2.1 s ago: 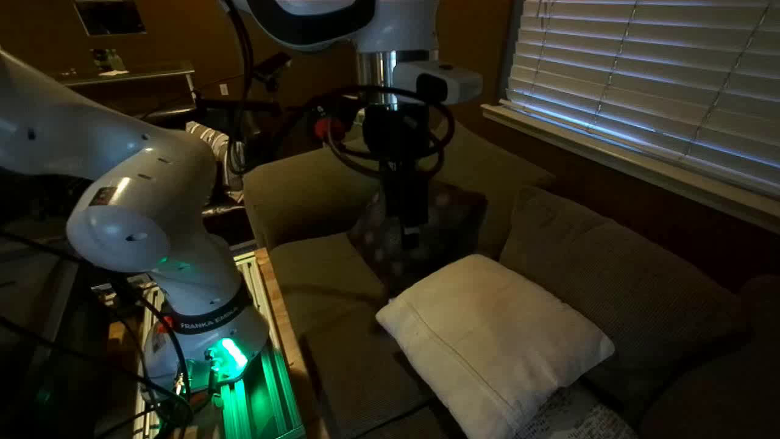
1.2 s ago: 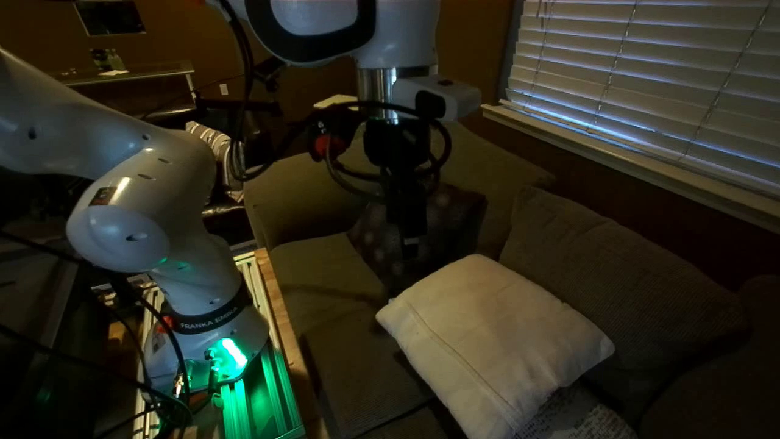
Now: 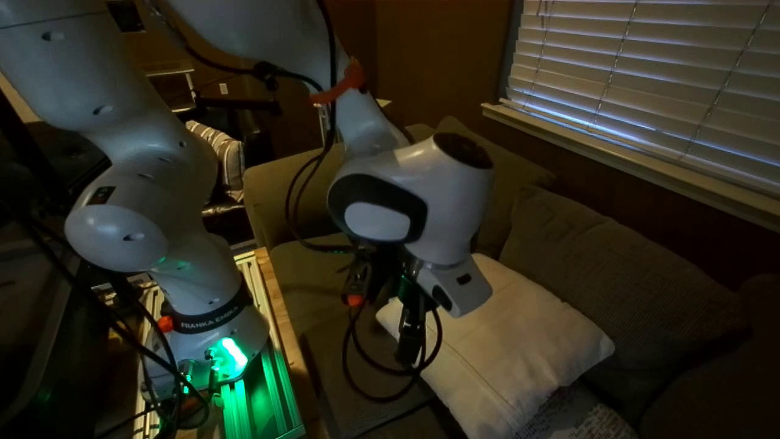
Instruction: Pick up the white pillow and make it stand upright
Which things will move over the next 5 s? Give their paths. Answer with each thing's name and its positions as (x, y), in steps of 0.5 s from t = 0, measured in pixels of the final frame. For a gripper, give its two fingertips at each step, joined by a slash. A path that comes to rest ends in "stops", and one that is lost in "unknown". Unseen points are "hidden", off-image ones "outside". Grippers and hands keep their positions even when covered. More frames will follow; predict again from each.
gripper: (403, 361)/(409, 317) (413, 398)/(420, 354) (418, 405)/(425, 361) (426, 400)/(431, 356) (442, 409)/(440, 362) (428, 434)/(430, 386) (438, 436)/(444, 389) (449, 426)/(456, 386) (453, 410)/(457, 394) (452, 414)/(455, 396) outside/(455, 405)

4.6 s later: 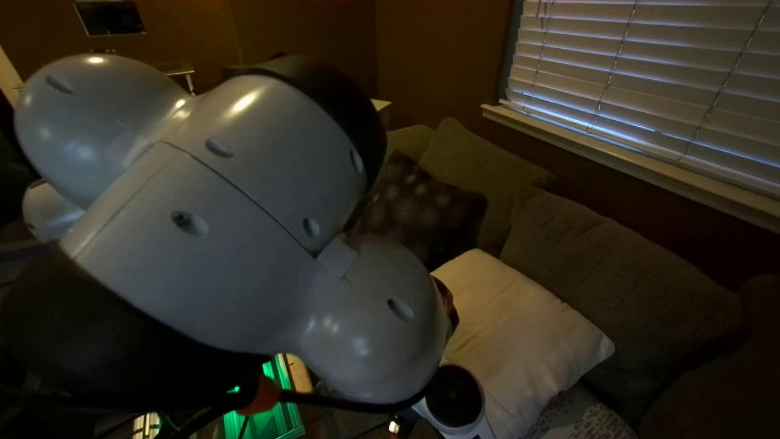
white pillow with seashell print: (490, 337) (490, 338) (491, 337) (492, 337) (492, 335) (494, 331) (500, 319) (505, 305) (508, 297) (516, 290) (529, 286)
gripper: (449, 422)/(453, 398) outside/(458, 405) outside/(470, 396) (468, 423)/(473, 396) (472, 402)/(473, 396) (479, 373)/(480, 369) (490, 347)/(492, 343) (511, 297)/(514, 293) (519, 276)/(522, 272) (513, 259)/(517, 256) (538, 231)/(542, 229)

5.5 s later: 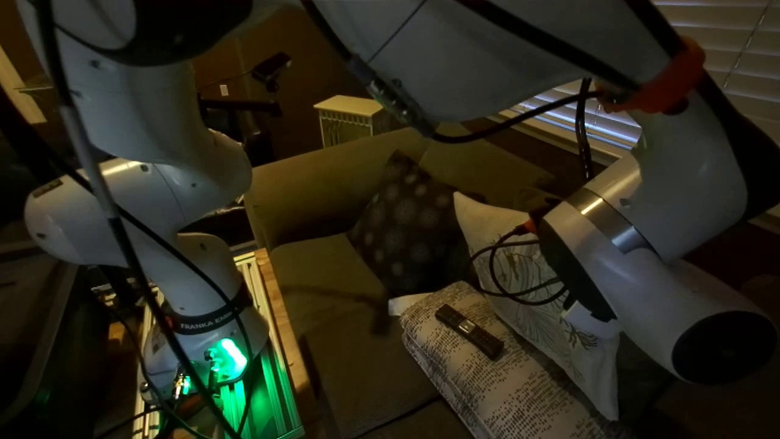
white pillow with seashell print: (546, 288) (553, 279) (561, 274) (569, 271) (562, 272) (560, 281) (561, 294) (573, 303) (584, 306) (589, 306) (593, 304)
gripper: (565, 236)/(570, 234) (557, 214)/(562, 213) (561, 197)/(567, 195) (579, 202)/(585, 202) (577, 200)/(582, 201) (570, 209)/(575, 210) (572, 234)/(577, 235) (619, 262)/(624, 262) (639, 274)/(644, 273) (639, 261)/(643, 258) (644, 252)/(651, 241)

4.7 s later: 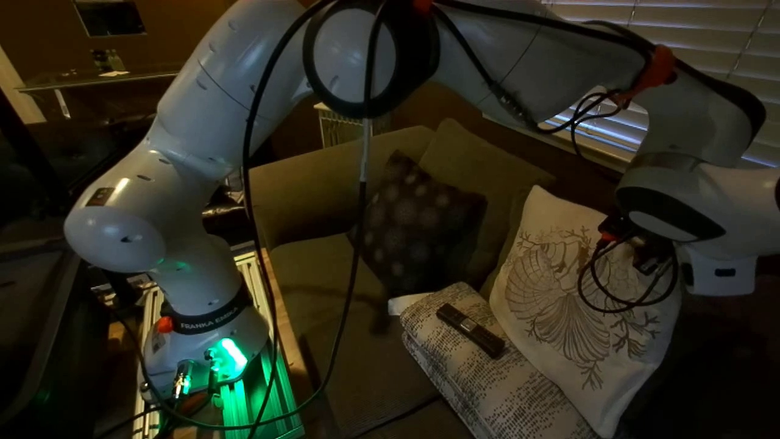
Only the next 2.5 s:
gripper: (639, 255)/(642, 251) (646, 250)/(658, 228) (630, 246)/(649, 205) (613, 247)/(630, 203) (581, 285)/(584, 240) (541, 298)/(535, 256)

